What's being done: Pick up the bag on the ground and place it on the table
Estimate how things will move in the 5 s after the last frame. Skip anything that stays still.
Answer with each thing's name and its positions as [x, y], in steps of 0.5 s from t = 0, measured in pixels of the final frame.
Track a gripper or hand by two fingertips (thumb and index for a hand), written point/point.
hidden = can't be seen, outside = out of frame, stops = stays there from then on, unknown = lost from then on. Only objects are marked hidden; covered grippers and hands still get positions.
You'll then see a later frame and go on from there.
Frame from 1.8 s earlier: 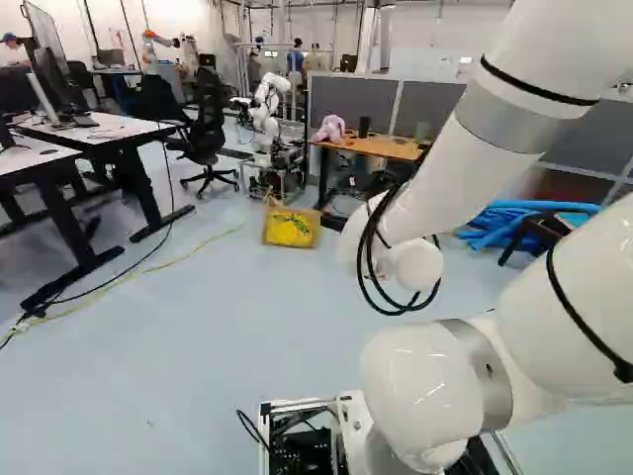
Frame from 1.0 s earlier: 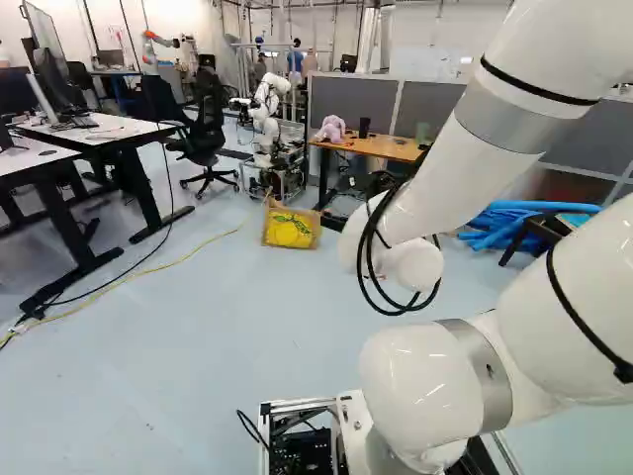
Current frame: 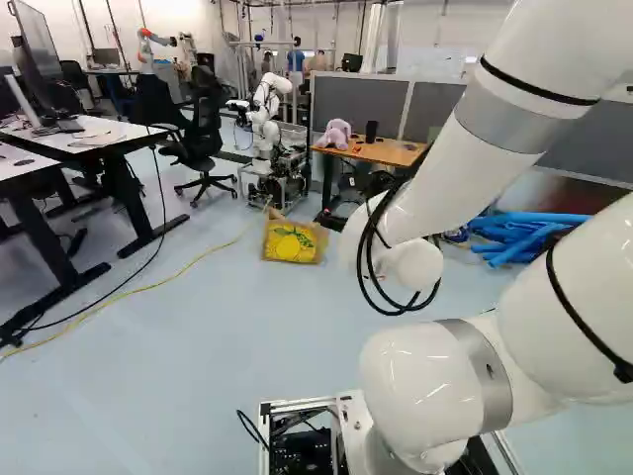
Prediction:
yellow lemon-print tote bag: [295, 239] [296, 252] [298, 265] [302, 282] [306, 299] [310, 314] [313, 320] stops
robot's right gripper: [327, 213]/[370, 212] [327, 213]/[370, 212] [327, 213]/[370, 212] [327, 213]/[370, 212] [327, 213]/[370, 212] [327, 213]/[370, 212] [324, 209]/[366, 208] [320, 207]/[359, 205] [315, 210]/[353, 209] [312, 216]/[348, 217] [307, 223]/[343, 226]

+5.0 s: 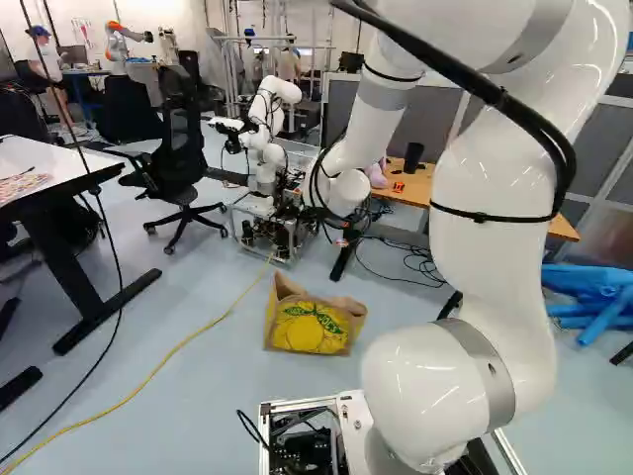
robot's right gripper: [307, 223]/[343, 226] [303, 236]/[337, 240] [301, 238]/[333, 242] [300, 244]/[332, 248] [300, 252]/[331, 254] [300, 262]/[330, 257] [301, 272]/[328, 260] [303, 281]/[325, 262] [306, 289]/[321, 266] [309, 296]/[317, 270] [310, 302]/[315, 276]

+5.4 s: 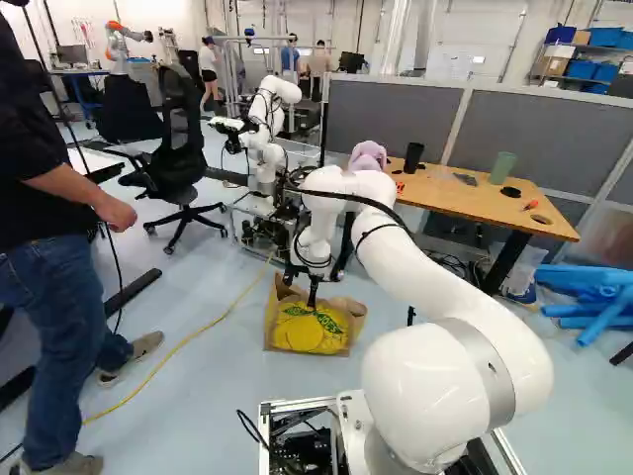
yellow lemon-print tote bag: [313, 320] [313, 320] [313, 319] [313, 317] [313, 316] [313, 316] [313, 314] [314, 310] [315, 304] [315, 298] [315, 291]
hand on the right: [135, 218]/[129, 227] [153, 204]/[148, 213] [167, 197]/[162, 206] [180, 202]/[176, 209] [189, 209]/[185, 215] [182, 228]/[178, 234] [188, 249]/[185, 256] [195, 258]/[193, 267] [198, 258]/[197, 267] stops
hand on the left: outside outside outside outside outside outside [254, 237]/[260, 234] [263, 235]/[269, 231] stops
robot's right gripper: [310, 306]/[315, 280] [310, 312]/[314, 285] [309, 317]/[314, 290] [310, 317]/[313, 297] [311, 308]/[312, 307] [311, 308]/[312, 307] [311, 307]/[312, 306] [312, 302]/[312, 301] [312, 297]/[312, 296] [312, 290]/[312, 289] [312, 283]/[312, 282]

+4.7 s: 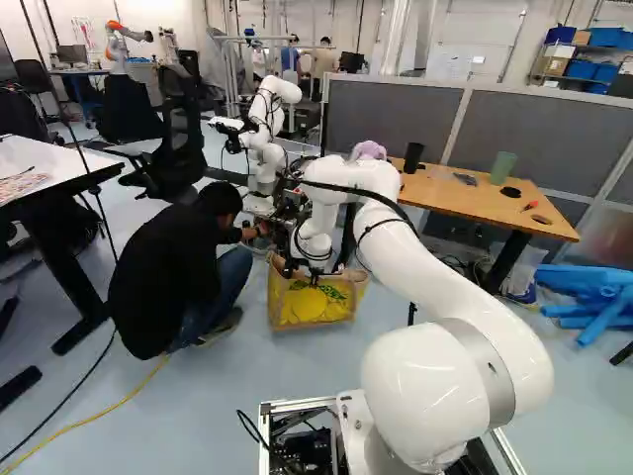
yellow lemon-print tote bag: [315, 295] [315, 288] [315, 281] [315, 275] [315, 272] [315, 268] [314, 262] [313, 258] [312, 256] [311, 254] [311, 247]
hand on the right: [198, 255]/[197, 264] [199, 253]/[198, 264] [200, 252]/[199, 264] [200, 248]/[198, 261] [200, 234]/[196, 245] [206, 236]/[202, 245] [222, 161]/[215, 174] [250, 67]/[254, 66] [274, 81]/[283, 80] stops
hand on the left: [265, 233]/[271, 228] [265, 233]/[271, 228] [264, 233]/[271, 228] [257, 235]/[265, 231] outside outside outside [203, 151]/[202, 159] [220, 140]/[218, 147] outside outside
robot's right gripper: [312, 287]/[312, 286] [312, 280]/[312, 279] [312, 274]/[313, 273] [313, 268]/[313, 268] [313, 262]/[314, 262] [314, 256]/[315, 256] [314, 249]/[315, 249] [312, 246]/[313, 245] [311, 245]/[312, 244] [309, 243]/[310, 243] [310, 236]/[311, 236]

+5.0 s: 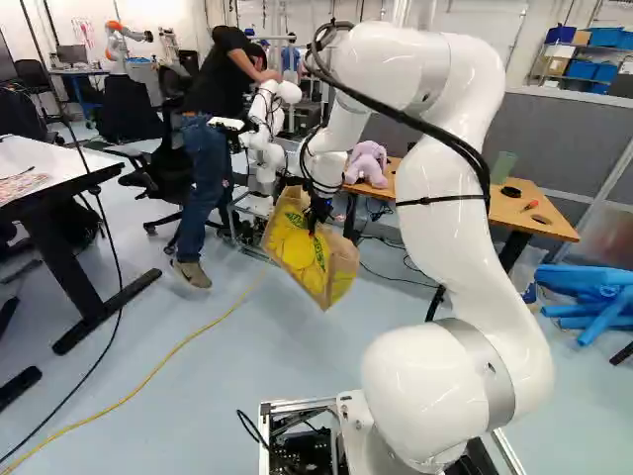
yellow lemon-print tote bag: [311, 247] [308, 240] [306, 232] [307, 225] [310, 218] [318, 212] [326, 206] [334, 201] [342, 195] [358, 191] [376, 186]
hand on the right: [271, 81]/[281, 80] [271, 81]/[281, 80] [271, 81]/[281, 80] [271, 81]/[280, 80] [270, 81]/[280, 80] [270, 82]/[281, 81] [238, 85]/[246, 86] [186, 90]/[188, 95] [133, 95]/[130, 104] outside outside
robot's right gripper: [310, 236]/[311, 236] [309, 228]/[310, 228] [306, 221]/[307, 220] [306, 213]/[307, 212] [309, 206]/[310, 206] [314, 201]/[315, 201] [322, 196]/[322, 196] [328, 189]/[329, 189] [330, 180]/[331, 179] [344, 180]/[345, 179] [358, 174]/[359, 173]

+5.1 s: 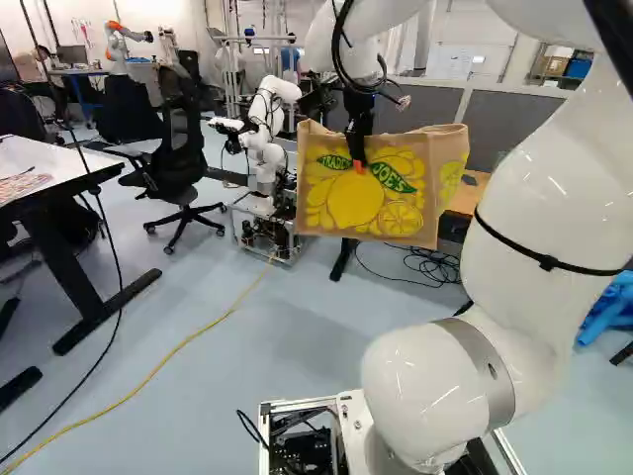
yellow lemon-print tote bag: [379, 184] [384, 181] [388, 170] [392, 159] [397, 148] [399, 143] stops
robot's right gripper: [360, 172]/[361, 171] [364, 169]/[365, 168] [365, 157]/[366, 156] [368, 144]/[368, 143] [373, 132]/[374, 130] stops

